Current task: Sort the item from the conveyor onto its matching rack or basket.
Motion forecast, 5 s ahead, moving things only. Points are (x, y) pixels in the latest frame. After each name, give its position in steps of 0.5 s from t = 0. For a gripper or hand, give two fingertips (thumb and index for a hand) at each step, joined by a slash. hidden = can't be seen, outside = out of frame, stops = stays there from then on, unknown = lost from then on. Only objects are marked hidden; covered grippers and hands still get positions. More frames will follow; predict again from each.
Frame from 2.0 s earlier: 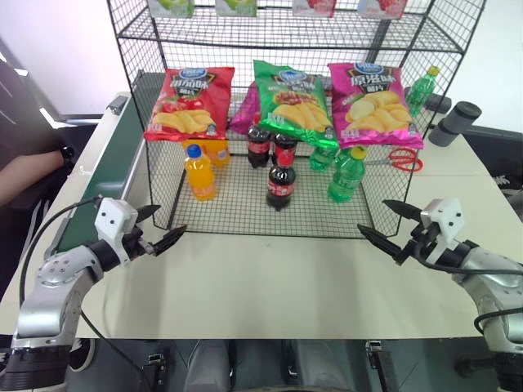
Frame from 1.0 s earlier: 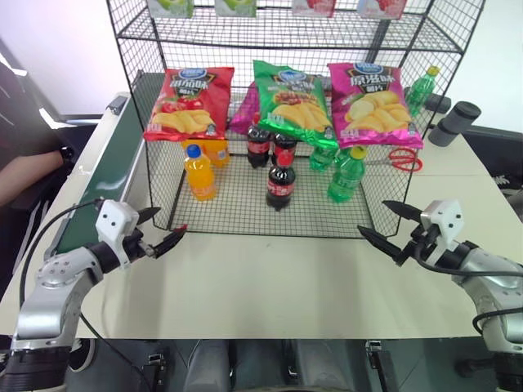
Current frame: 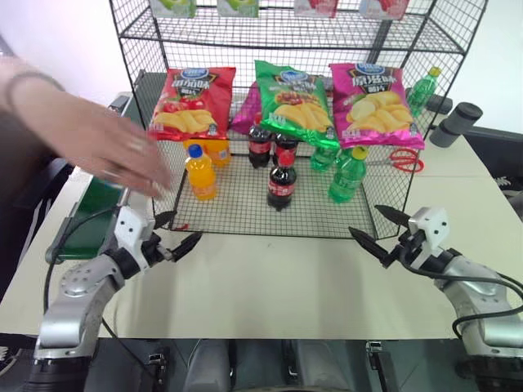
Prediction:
cola bottle with red cap: (280, 181) (280, 181) (191, 147) (43, 90) (101, 54) (139, 69) (131, 81) (122, 93) (113, 110) (105, 127) (93, 148)
left gripper: (177, 212)/(203, 232) (180, 216)/(208, 234) (172, 215)/(200, 232) (163, 212)/(191, 229) (130, 207)/(162, 218) (52, 201)/(95, 199) (52, 203)/(96, 200) (57, 206)/(101, 201) (58, 203)/(101, 199) (63, 201)/(106, 199) (63, 198)/(106, 195)
right gripper: (348, 227)/(374, 206) (349, 225)/(378, 205) (348, 226)/(376, 206) (346, 227)/(373, 207) (337, 222)/(363, 202) (328, 216)/(353, 197) (326, 215)/(351, 195) (325, 213)/(349, 193) (318, 215)/(342, 193) (305, 217)/(328, 192) (288, 224)/(309, 196)
human hand: (154, 150)/(171, 176) (263, 152)/(279, 150) (179, 106)/(198, 98) (7, 24)/(33, 18) (77, 27)/(95, 22) (118, 43)/(138, 37) (117, 56)/(134, 48) outside outside outside outside

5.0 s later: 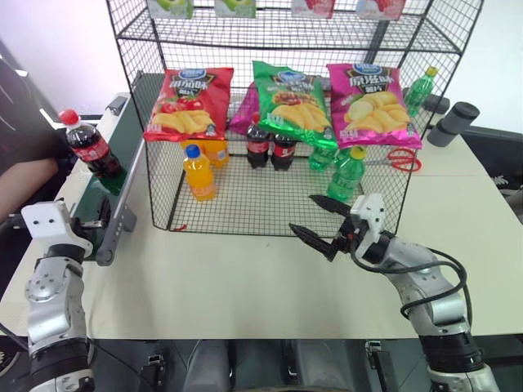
cola bottle with red cap: (93, 148) (79, 171) (76, 164) (72, 157) (167, 187) (248, 215) (267, 223) (276, 207) (275, 188) (276, 181) (277, 181)
left gripper: (63, 198)/(106, 195) (60, 198)/(104, 194) (67, 183)/(108, 181) (74, 167)/(112, 167) (171, 191)/(195, 208) (251, 214)/(262, 244) (270, 221)/(278, 255) (240, 212)/(254, 243) (212, 206)/(236, 229) (209, 204)/(236, 226) (213, 205)/(241, 227)
right gripper: (288, 224)/(309, 196) (282, 229)/(302, 199) (281, 229)/(299, 199) (280, 229)/(297, 198) (270, 232)/(285, 202) (259, 237)/(274, 206) (257, 236)/(272, 211) (264, 218)/(283, 197) (263, 194)/(284, 180) (261, 182)/(288, 172) (257, 177)/(294, 167)

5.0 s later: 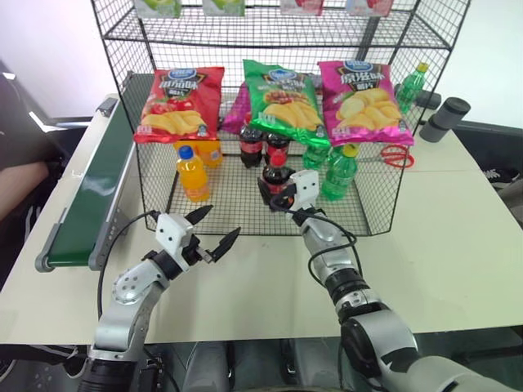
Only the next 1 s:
left gripper: (213, 205)/(241, 227) (213, 205)/(241, 227) (185, 204)/(212, 227)
right gripper: (257, 177)/(294, 167) (288, 196)/(316, 177) (345, 232)/(367, 206)

